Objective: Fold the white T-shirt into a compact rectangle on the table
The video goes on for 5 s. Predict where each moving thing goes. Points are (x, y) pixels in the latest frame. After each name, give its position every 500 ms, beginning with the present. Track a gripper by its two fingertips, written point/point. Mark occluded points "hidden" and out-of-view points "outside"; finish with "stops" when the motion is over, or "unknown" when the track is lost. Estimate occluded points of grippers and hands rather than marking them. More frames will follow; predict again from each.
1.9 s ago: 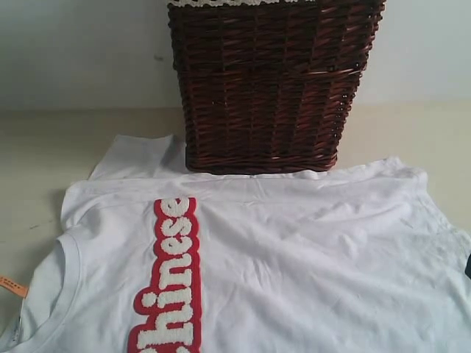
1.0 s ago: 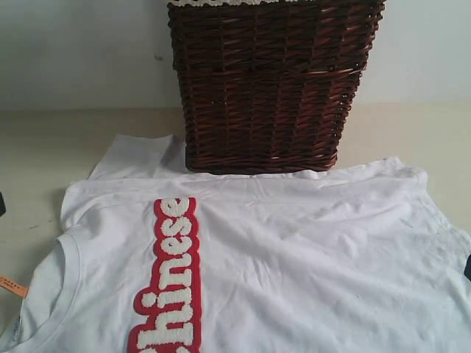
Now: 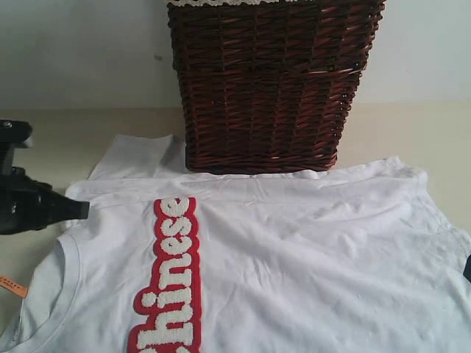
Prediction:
white T-shirt with red lettering: (247, 263) (247, 263) (247, 263) (245, 263) (237, 263) stops
robot's left gripper: (49, 204)/(64, 205) (58, 186)/(83, 187) (62, 194)/(85, 195) (82, 196)/(85, 197) (55, 187)/(57, 188) outside/(45, 182) outside/(11, 225) outside/(12, 265) outside/(27, 258) outside/(47, 247) (14, 281)/(54, 268)

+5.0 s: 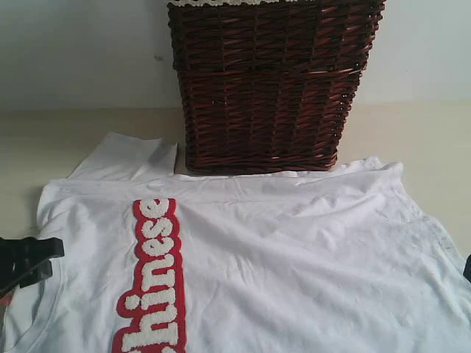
white T-shirt with red lettering: (235, 263) (235, 264) (237, 265) (237, 265) (237, 265) (237, 265) (237, 265) (237, 265) (241, 265) (256, 263) (259, 263)
robot's left gripper: (14, 281)/(54, 268) (51, 284)/(53, 284) (32, 292)/(80, 307) (17, 247)/(88, 253) (78, 246)/(147, 247) (82, 257)/(150, 259) (158, 240)/(215, 241) (229, 256)/(254, 255) (283, 279)/(284, 278) (333, 275)/(334, 275) (285, 172)/(285, 172)

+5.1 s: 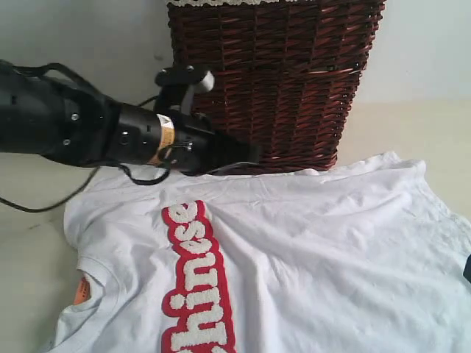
white T-shirt with red lettering: (259, 263) (259, 263) (259, 263) (259, 263) (259, 263) (259, 263) (259, 263) (258, 263) (249, 260) (244, 260) (242, 260)
robot's left gripper: (248, 162)/(248, 162) (147, 242)/(147, 243) (102, 237)/(102, 238) (100, 245)/(110, 275) (97, 275)/(100, 282) (57, 275)/(57, 276) (112, 272)/(112, 272) (105, 320)/(106, 320) (62, 293)/(63, 294) (64, 291)/(64, 292) (81, 225)/(94, 285)

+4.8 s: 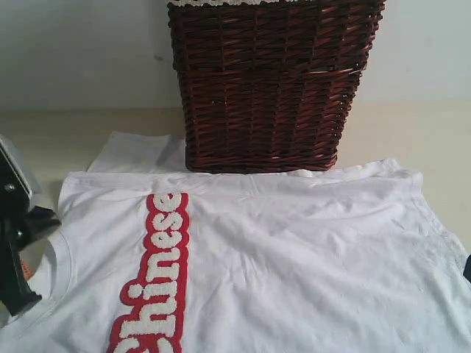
robot's left gripper: (54, 216)/(60, 226) (40, 240)/(52, 275) (20, 245)/(21, 247) (70, 165)/(71, 166) (101, 230)/(101, 231) (136, 230)/(136, 231) (139, 252)/(139, 252) (130, 288)/(130, 288) (85, 229)/(85, 229) (117, 231)/(117, 231) (170, 261)/(170, 261)

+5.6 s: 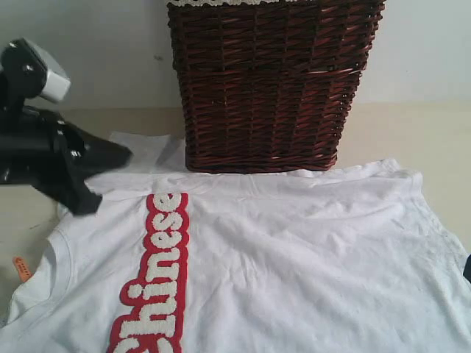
robot's left gripper: (132, 158)/(132, 158) (68, 130)/(69, 131) (73, 132)/(73, 132) (74, 133)/(74, 133) (94, 140)/(94, 140) (121, 154)/(122, 155) (123, 163)/(123, 163) (121, 161)/(121, 162) (103, 170)/(103, 170) (42, 352)/(42, 352) (31, 315)/(31, 316)

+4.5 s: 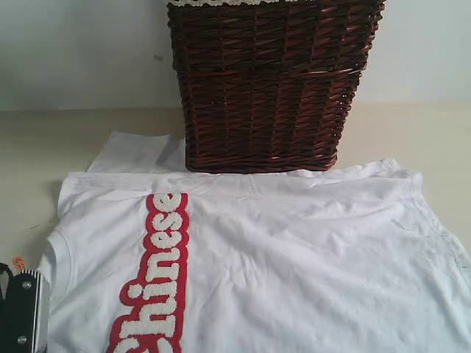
robot's left gripper: (45, 348)/(45, 348) (34, 319)/(35, 320) (33, 235)/(33, 235) (119, 217)/(119, 217) (13, 180)/(13, 181) outside outside (69, 248)/(67, 256) (66, 235)/(36, 280) (64, 254)/(34, 298) (61, 270)/(59, 273)

